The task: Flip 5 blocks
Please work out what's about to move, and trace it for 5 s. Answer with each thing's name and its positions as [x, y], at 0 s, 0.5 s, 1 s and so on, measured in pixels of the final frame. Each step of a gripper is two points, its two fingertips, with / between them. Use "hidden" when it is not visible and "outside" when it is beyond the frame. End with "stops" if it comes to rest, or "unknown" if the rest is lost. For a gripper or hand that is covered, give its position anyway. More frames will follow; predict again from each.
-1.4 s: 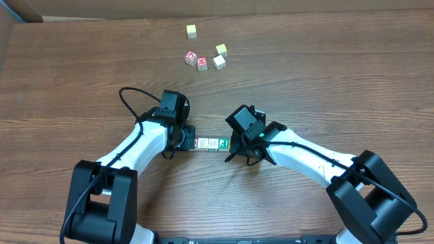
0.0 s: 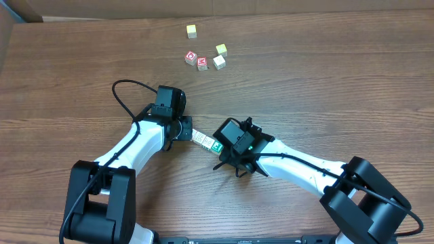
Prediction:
red letter I block: [191, 134] [191, 133] [191, 132] [190, 131] [191, 127] [192, 123] [193, 119] [194, 115] stops
white picture block: [199, 138] [199, 138] [199, 138] [198, 137] [197, 134] [196, 131] [195, 127] [194, 125] stops
white picture block: [208, 143] [207, 143] [207, 143] [205, 143] [204, 141] [201, 139] [197, 137] [194, 134] stops
green letter block: [217, 148] [215, 149] [215, 148] [213, 149] [210, 149] hidden hidden [195, 144] stops
yellow block: [225, 152] hidden hidden hidden hidden hidden hidden hidden hidden hidden [197, 154]
robot's left gripper: [182, 129]/[182, 129] [182, 128]/[183, 128] [180, 128]/[182, 128] [181, 127]/[181, 127] [181, 125]/[182, 125] [182, 119]/[183, 119] [185, 117]/[185, 117] [189, 117]/[189, 117] [189, 119]/[189, 119] [185, 90]/[185, 90] [185, 92]/[185, 92]
robot's right gripper: [231, 157]/[231, 157] [230, 158]/[230, 158] [229, 158]/[229, 158] [226, 161]/[226, 161] [223, 163]/[223, 163] [216, 164]/[216, 164] [205, 165]/[205, 165] [196, 163]/[196, 163] [197, 164]/[197, 164] [201, 160]/[201, 160] [245, 134]/[245, 134]

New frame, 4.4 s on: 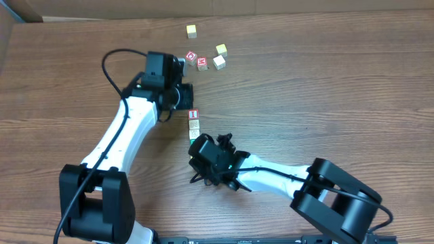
robot's left gripper: [187, 96]/[187, 96] [184, 90]/[184, 90] [185, 97]/[185, 97] [150, 109]/[150, 108] [140, 110]/[141, 110] stops
robot's right gripper: [198, 163]/[198, 163] [235, 134]/[235, 134] [246, 132]/[246, 132] [200, 171]/[200, 171] [196, 171]/[196, 171] [195, 168]/[195, 168] [194, 164]/[194, 164] [193, 164]/[193, 164] [197, 167]/[197, 167] [197, 165]/[197, 165] [195, 163]/[195, 163]

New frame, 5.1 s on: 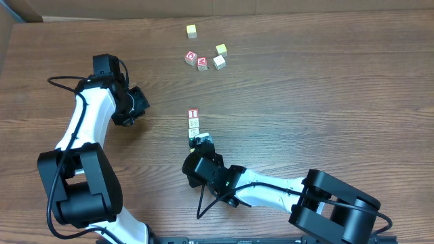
robot's left gripper: [140, 111]/[141, 111] [141, 112]/[141, 112] [141, 112]/[141, 112] [145, 107]/[145, 107] [117, 88]/[148, 78] stops
robot's right gripper: [194, 162]/[194, 162] [194, 161]/[194, 161] [191, 159]/[191, 159] [226, 130]/[226, 130] [279, 106]/[304, 107] [280, 105]/[313, 105] [279, 105]/[313, 105] [279, 105]/[313, 105] [280, 104]/[314, 104] [315, 84]/[358, 76] [359, 127]/[409, 116]

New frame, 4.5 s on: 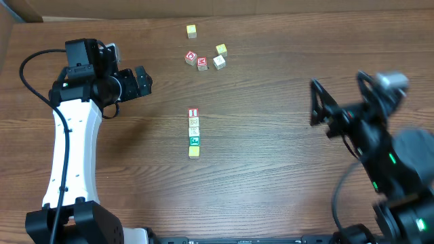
robot's left gripper: [116, 91]/[148, 81] [116, 91]/[148, 81] [116, 91]/[148, 81] [116, 91]/[148, 81] [116, 91]/[148, 81] [116, 91]/[148, 81] [116, 91]/[148, 81] [116, 91]/[148, 81] [110, 87]/[143, 77] [84, 83]/[124, 73] [122, 97]/[161, 95]
robot's right gripper: [315, 84]/[358, 76] [359, 127]/[409, 116] [356, 156]/[411, 138] [319, 139]/[360, 125] [311, 141]/[347, 133] stops

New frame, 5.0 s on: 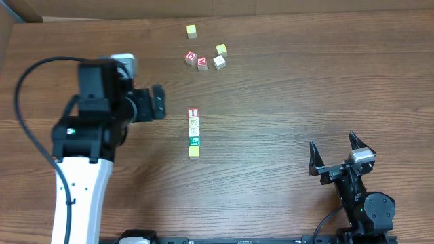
robot's left gripper: [122, 97]/[161, 95] [120, 78]/[162, 77] [85, 82]/[136, 80] [65, 104]/[124, 109] [62, 157]/[128, 169] [84, 151]/[141, 163] [104, 138]/[151, 147] [127, 139]/[162, 140] [120, 145]/[155, 142] stops

